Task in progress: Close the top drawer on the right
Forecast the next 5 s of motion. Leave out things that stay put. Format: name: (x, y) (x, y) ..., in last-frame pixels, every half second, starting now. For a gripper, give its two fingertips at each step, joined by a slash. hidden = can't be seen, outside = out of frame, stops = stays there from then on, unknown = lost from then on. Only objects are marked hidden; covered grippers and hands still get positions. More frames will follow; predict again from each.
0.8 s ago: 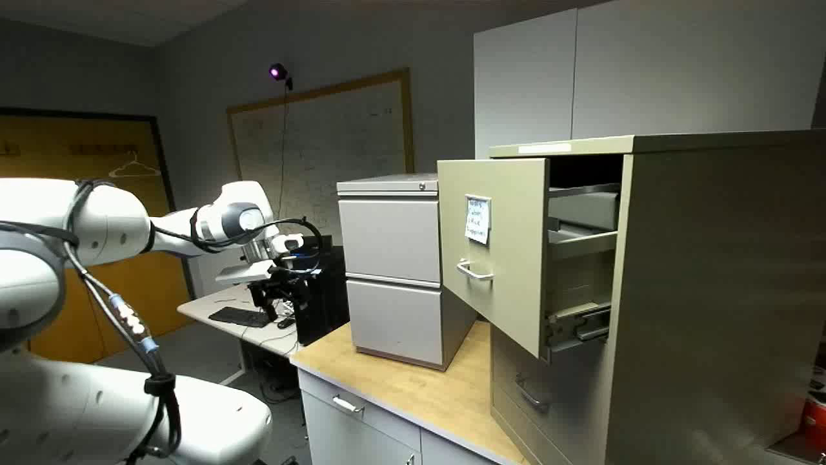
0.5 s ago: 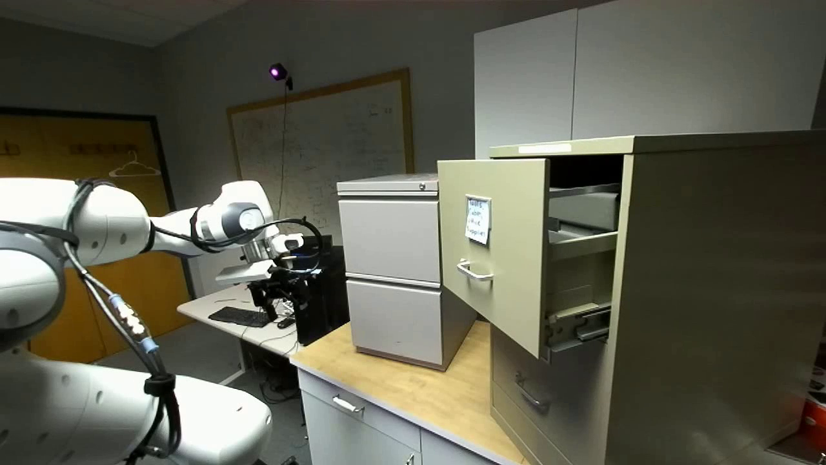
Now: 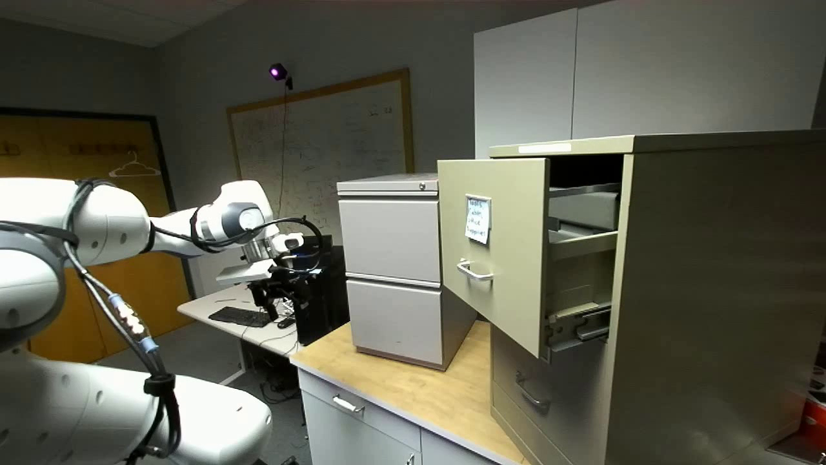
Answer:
olive top file drawer: (519, 247) (519, 247) (519, 247) (519, 247) (519, 247) (519, 247) (519, 247) (521, 246) (526, 246) (534, 244) (543, 242)
gripper: (304, 316)/(276, 318) (315, 298)/(295, 303) (339, 280)/(335, 282) (361, 273)/(361, 273) (391, 268)/(391, 268) (419, 265)/(419, 265) (435, 255)/(435, 255) (445, 249)/(445, 249) (451, 247)/(451, 247) (463, 245)/(463, 245) (476, 243)/(476, 243)

